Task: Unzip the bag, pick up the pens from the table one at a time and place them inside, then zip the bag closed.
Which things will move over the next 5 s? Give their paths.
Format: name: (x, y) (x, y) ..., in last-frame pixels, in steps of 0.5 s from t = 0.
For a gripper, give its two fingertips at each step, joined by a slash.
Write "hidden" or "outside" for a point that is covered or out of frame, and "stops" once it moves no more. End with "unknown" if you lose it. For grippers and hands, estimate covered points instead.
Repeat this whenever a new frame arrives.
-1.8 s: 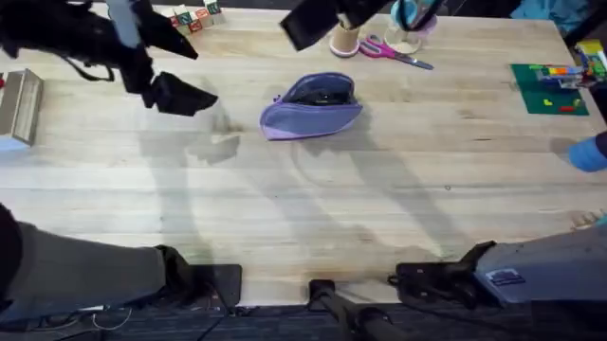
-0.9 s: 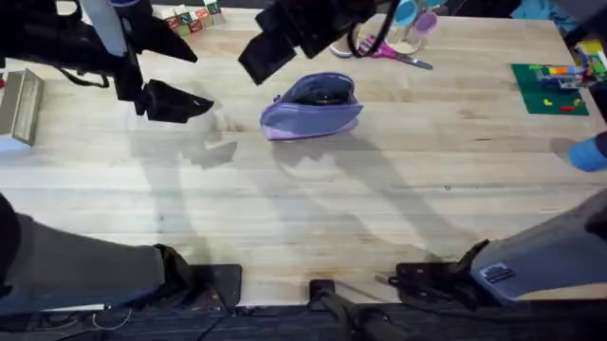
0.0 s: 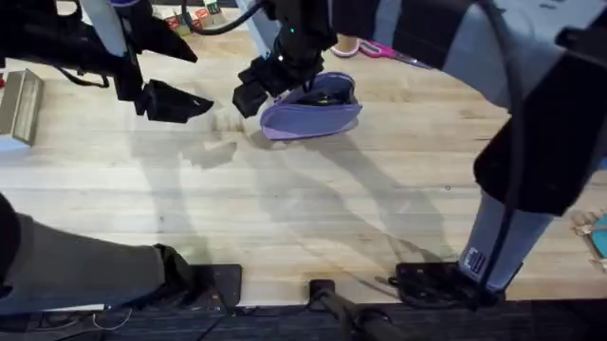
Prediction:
robot's left gripper: (198, 58)/(212, 98) (198, 58)/(212, 98) (198, 58)/(212, 98) (198, 58)/(212, 98) (198, 59)/(212, 99) (198, 59)/(212, 99) (195, 59)/(210, 98) (171, 58)/(190, 95) stops
robot's right gripper: (255, 109)/(290, 88) (267, 104)/(289, 94) (274, 102)/(274, 102) (268, 88)/(268, 88) (271, 75)/(271, 75) (276, 44)/(277, 44) (264, 76)/(300, 39) (261, 101)/(278, 54) (254, 112)/(270, 69) (257, 130)/(271, 94) (259, 127)/(269, 101)

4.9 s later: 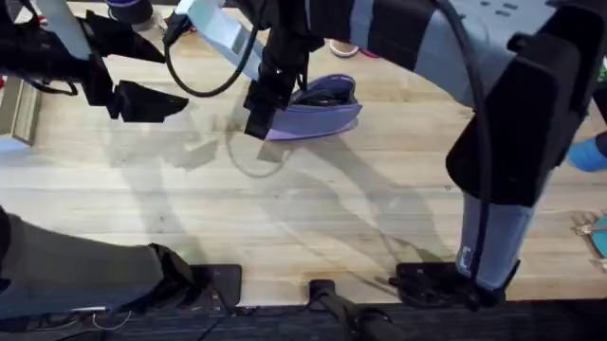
robot's left gripper: (166, 58)/(186, 95) (166, 58)/(186, 95) (166, 58)/(186, 95) (168, 56)/(188, 93) (212, 64)/(223, 100) (245, 70)/(250, 106) (265, 76)/(268, 110) (268, 87)/(269, 99) (268, 93)/(268, 93) stops
robot's right gripper: (258, 130)/(269, 99) (267, 111)/(267, 109) (267, 108)/(267, 108) (268, 94)/(268, 94) (268, 85)/(268, 85) (268, 85)/(268, 85) (268, 86)/(268, 86) (268, 86)/(268, 86) (268, 88)/(268, 88) stops

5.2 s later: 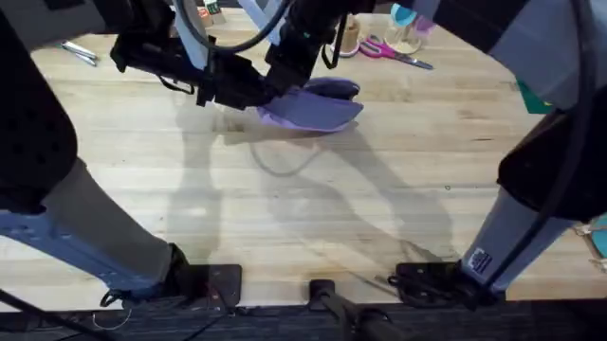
robot's left gripper: (271, 93)/(271, 93) (273, 90)/(273, 90) (278, 84)/(278, 84) (276, 88)/(276, 88) (269, 100)/(269, 100) (268, 100)/(268, 100) (269, 81)/(270, 116) (228, 77)/(234, 109) (215, 76)/(223, 109) stops
robot's right gripper: (274, 88)/(274, 88) (277, 84)/(277, 84) (288, 73)/(288, 73) (316, 47)/(316, 47) (351, 20)/(351, 20) (340, 30)/outside (324, 37)/outside (281, 46)/(327, 29) (246, 56)/(295, 36) (246, 89)/(291, 67) (246, 91)/(291, 74)

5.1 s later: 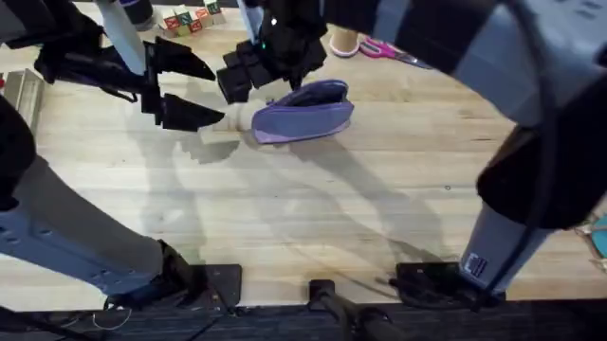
robot's right gripper: (247, 95)/(291, 79) (258, 110)/(289, 97) (269, 107)/(273, 105) (273, 92)/(273, 92) (274, 69)/(274, 69) (252, 75)/(297, 56) (252, 74)/(298, 55) (254, 85)/(300, 68) (253, 96)/(296, 80) (254, 105)/(295, 90) (262, 109)/(286, 102)

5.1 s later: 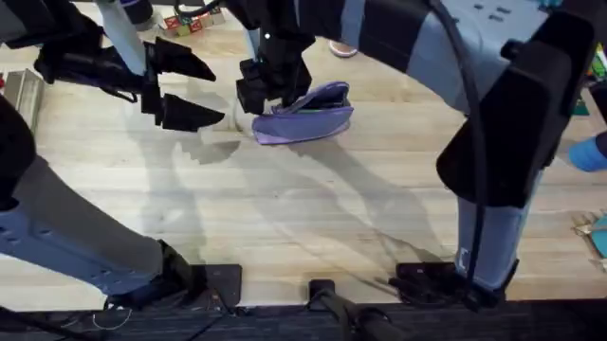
robot's right gripper: (264, 109)/(283, 104) (279, 110)/(279, 110) (287, 100)/(287, 100) (293, 78)/(294, 78) (274, 73)/(308, 62) (253, 75)/(301, 57) (249, 61)/(302, 42) (249, 99)/(293, 78) (252, 96)/(295, 78) (258, 110)/(296, 93) (265, 114)/(283, 106)

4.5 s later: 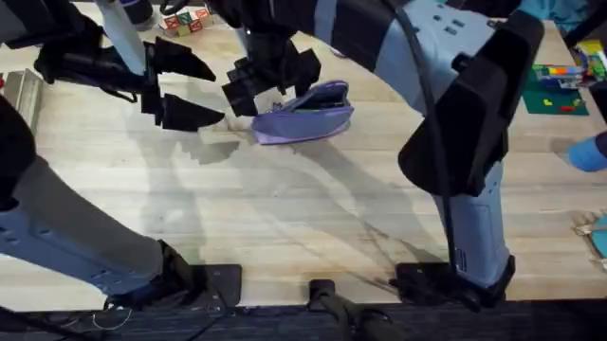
robot's left gripper: (216, 77)/(223, 110) (216, 77)/(223, 110) (216, 77)/(223, 110) (216, 77)/(223, 110) (216, 77)/(223, 110) (220, 78)/(226, 111) (244, 94)/(245, 130) (265, 87)/(265, 126) (267, 99)/(267, 119) (268, 110)/(268, 110) (268, 110)/(268, 110)
robot's right gripper: (258, 110)/(296, 93) (265, 114)/(283, 106) (275, 118)/(283, 115) (282, 118)/(282, 118) (281, 90)/(281, 90) (281, 90)/(281, 90) (281, 90)/(281, 90) (281, 90)/(281, 90) (280, 90)/(280, 90) (293, 82)/(293, 82) (314, 73)/(314, 73)

